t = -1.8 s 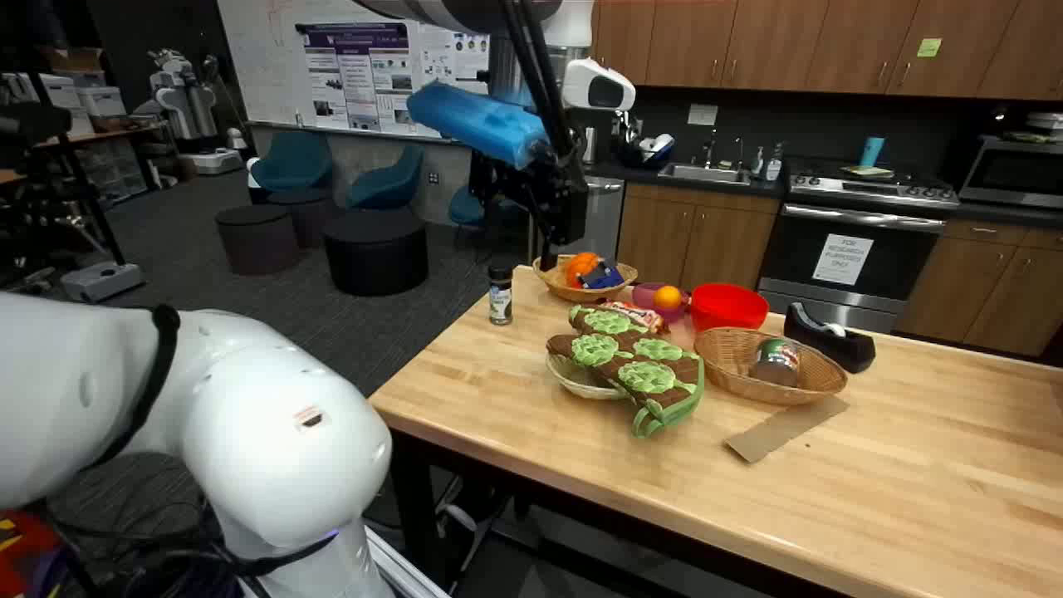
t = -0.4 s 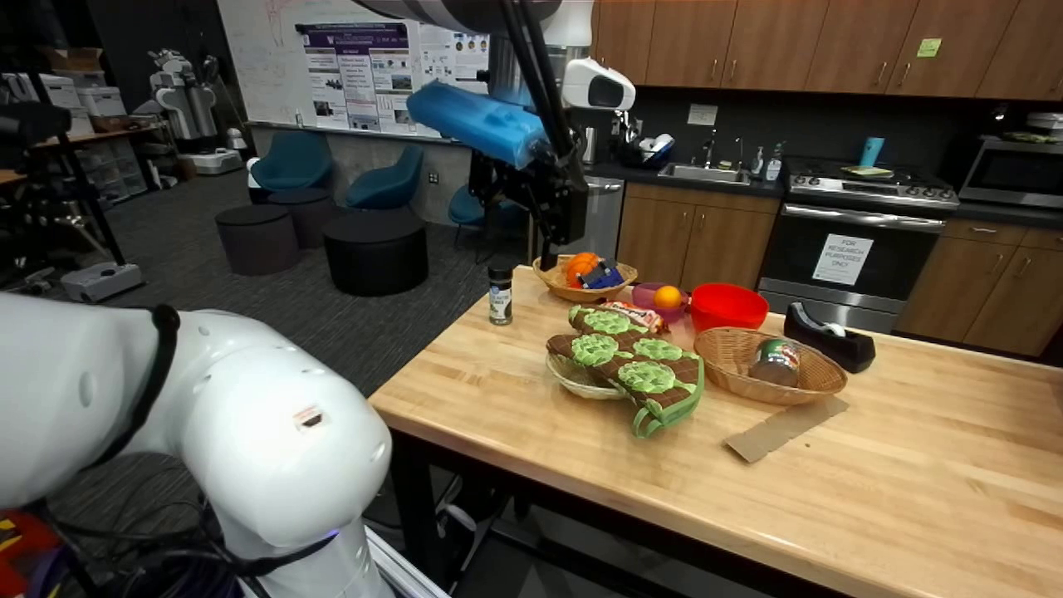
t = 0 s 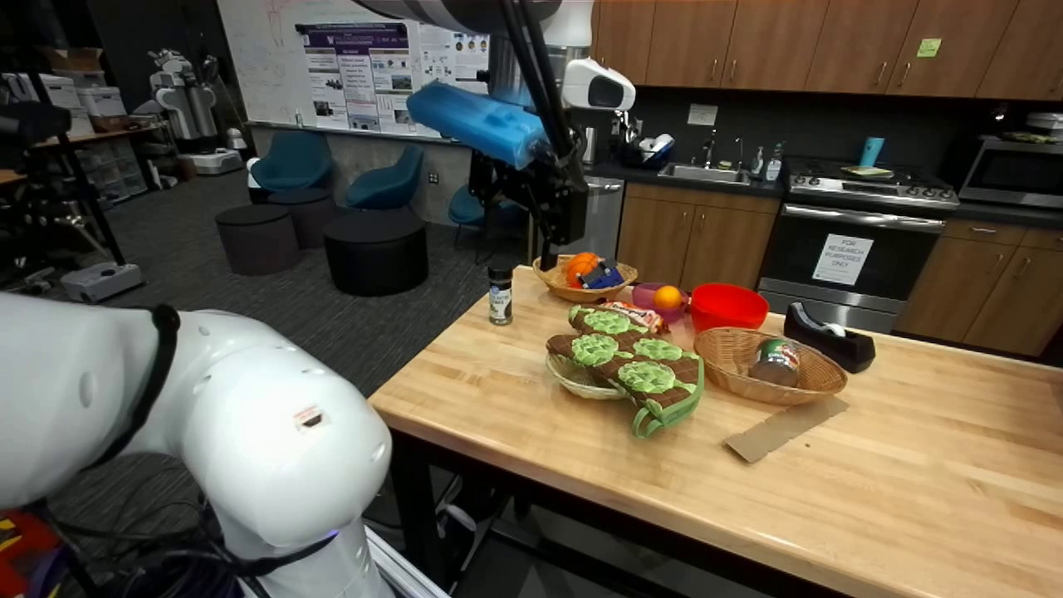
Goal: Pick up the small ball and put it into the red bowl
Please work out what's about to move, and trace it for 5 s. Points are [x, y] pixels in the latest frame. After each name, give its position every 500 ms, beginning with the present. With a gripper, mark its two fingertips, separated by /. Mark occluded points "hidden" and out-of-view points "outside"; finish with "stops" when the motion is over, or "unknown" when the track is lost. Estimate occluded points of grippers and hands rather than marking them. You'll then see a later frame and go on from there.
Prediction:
gripper: [547, 272]/[495, 241] [547, 272]/[495, 241] [547, 270]/[495, 240] [551, 267]/[498, 240] [578, 272]/[524, 250] [582, 316]/[528, 298] [579, 346]/[526, 335] [565, 340]/[512, 336] [534, 323]/[482, 326] [524, 296]/[477, 301] [522, 269]/[480, 276]

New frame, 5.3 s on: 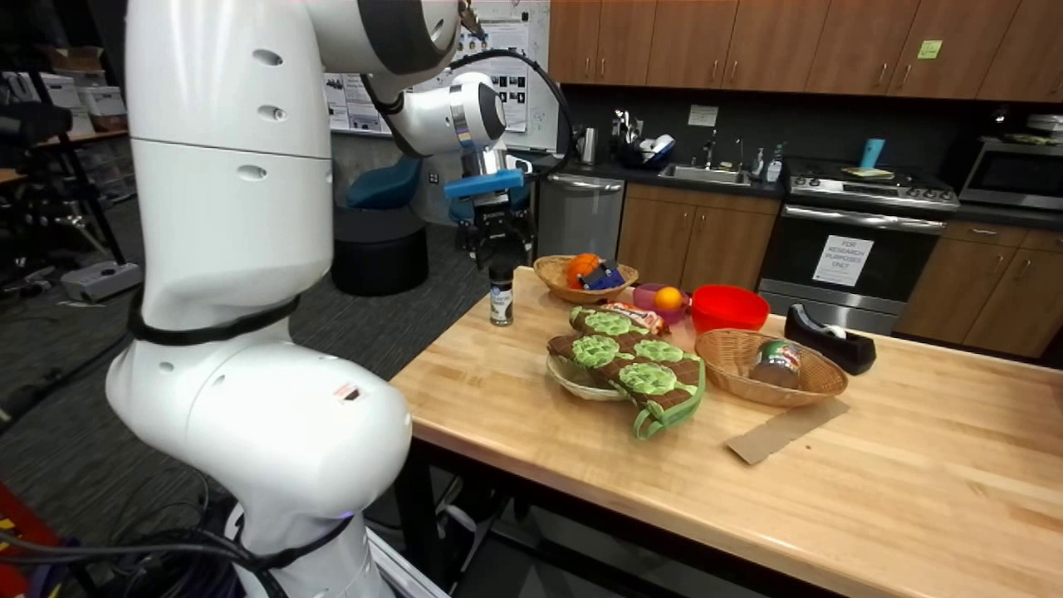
spice bottle with black cap: [500, 296] [501, 296] [498, 296] [502, 311] [514, 357] [526, 403] [556, 438] [613, 500] hidden hidden hidden
gripper: [525, 265]/[484, 271] [541, 255]/[500, 261] [544, 251]/[504, 257] [541, 253]/[502, 259] [501, 302]/[463, 302] [493, 326]/[456, 324] [495, 312]/[459, 310] [507, 253]/[471, 255] [522, 198]/[487, 211] [523, 198]/[489, 217] [528, 226]/[495, 242]

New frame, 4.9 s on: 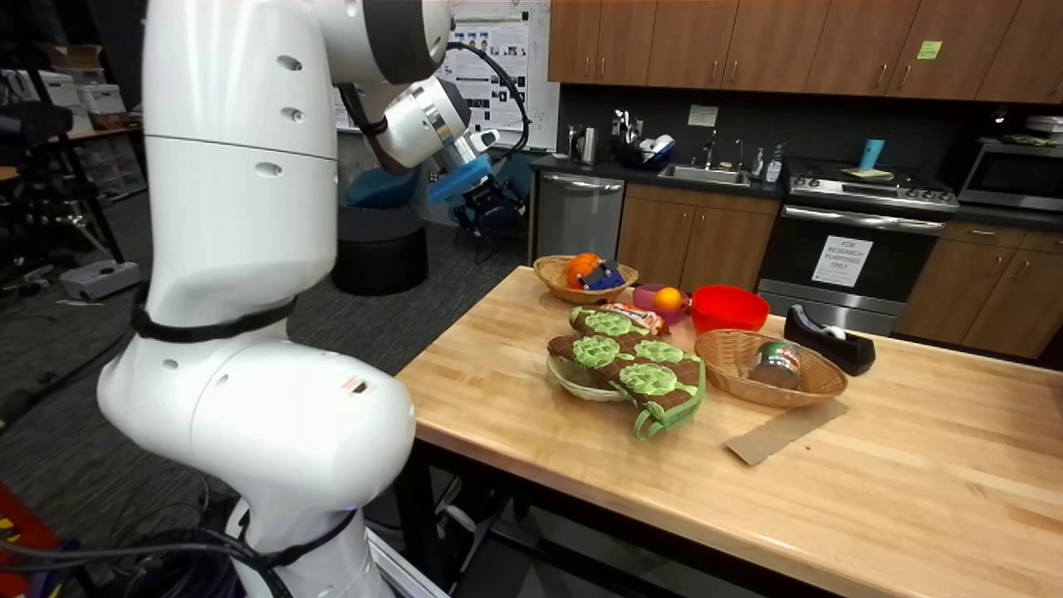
gripper: [526, 225]/[493, 242] [541, 212]/[508, 229] [559, 207]/[525, 222] [588, 193]/[553, 206] [579, 210]/[544, 217] [576, 243]/[542, 247] [579, 244]/[545, 248] [604, 252]/[568, 257] [611, 252]/[575, 257] [592, 253]/[558, 257] [604, 262]/[569, 266]

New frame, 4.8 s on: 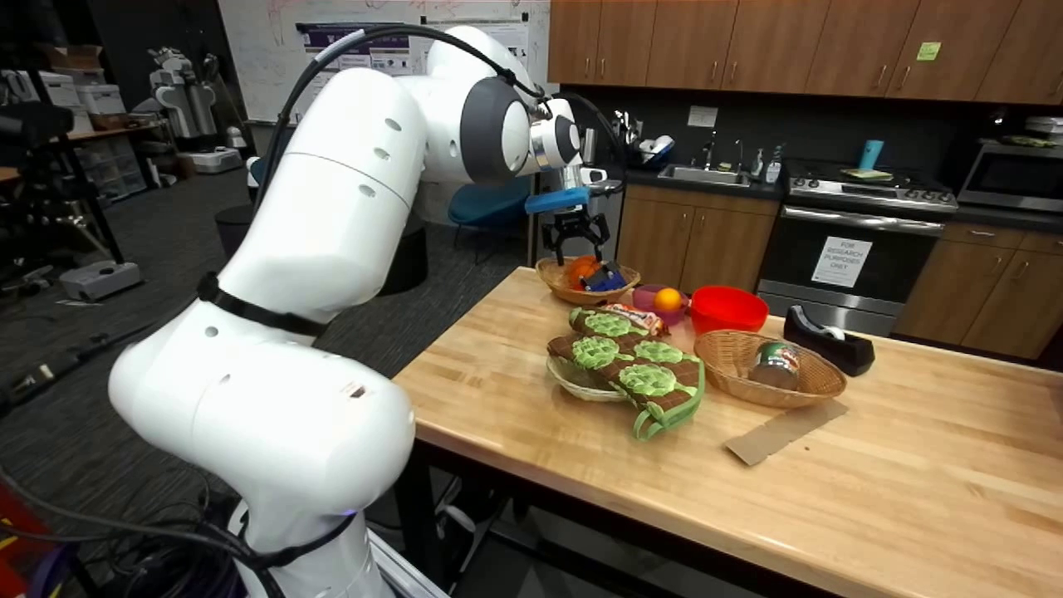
gripper: [599, 260]/[564, 264] [600, 266]/[575, 268] [587, 265]/[580, 266] [589, 261]/[566, 263] [584, 255]/[550, 260] [590, 244]/[556, 256] [590, 241]/[557, 254] [618, 248]/[584, 262] [603, 257]/[569, 267] stops

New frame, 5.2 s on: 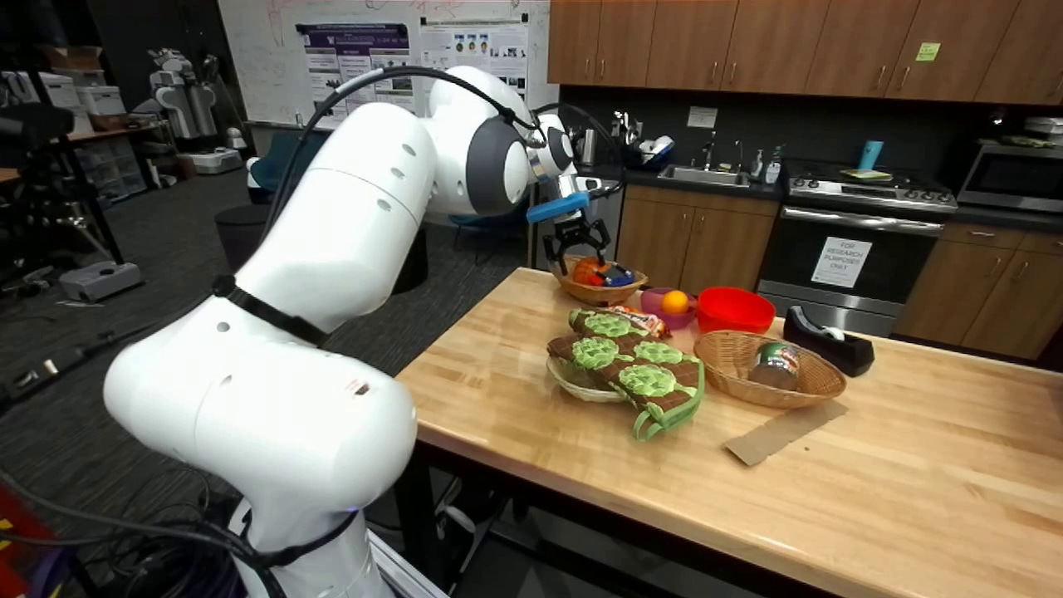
small orange basketball: [590, 274] [588, 274] [589, 274] [575, 261] [551, 240] [548, 209] [570, 176] [591, 173] [618, 172] [649, 163] [680, 154]
small wicker basket: [600, 281] [598, 282] [597, 282] [589, 280] [578, 275] stops
blue toy blocks: [618, 277] [617, 277] [616, 277] [603, 275] [580, 270] [568, 267] stops
gripper: [602, 265]/[568, 273] [602, 263]/[568, 271] [599, 266]/[578, 271] [586, 259]/[569, 264] [552, 235]/[536, 241] [550, 199]/[535, 208] [574, 163]/[559, 173] [591, 165]/[576, 175] [620, 173]/[603, 182] [652, 169]/[633, 179] [689, 148]/[667, 159]

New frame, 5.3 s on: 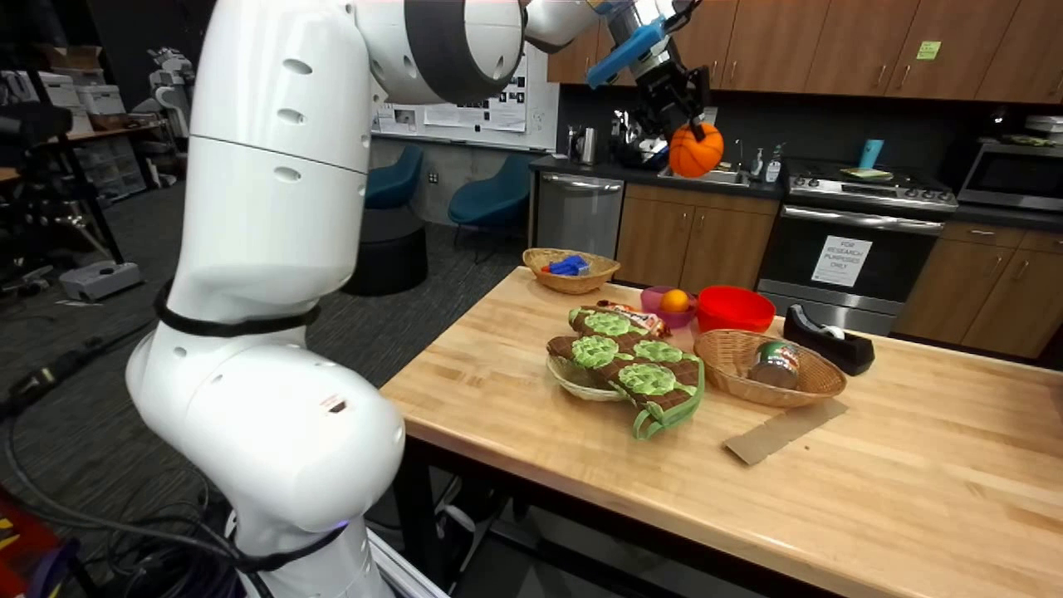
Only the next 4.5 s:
small orange basketball: [696, 149] [693, 181] [689, 213] [698, 276] hidden hidden hidden hidden hidden hidden
gripper: [703, 140]/[680, 151] [713, 149]/[690, 158] [714, 140]/[676, 158] [719, 127]/[673, 150] [709, 133]/[663, 152] [633, 165]/[591, 172] [605, 204]/[568, 208] [601, 230]/[566, 228] [566, 260]/[531, 255] [570, 285]/[533, 278]

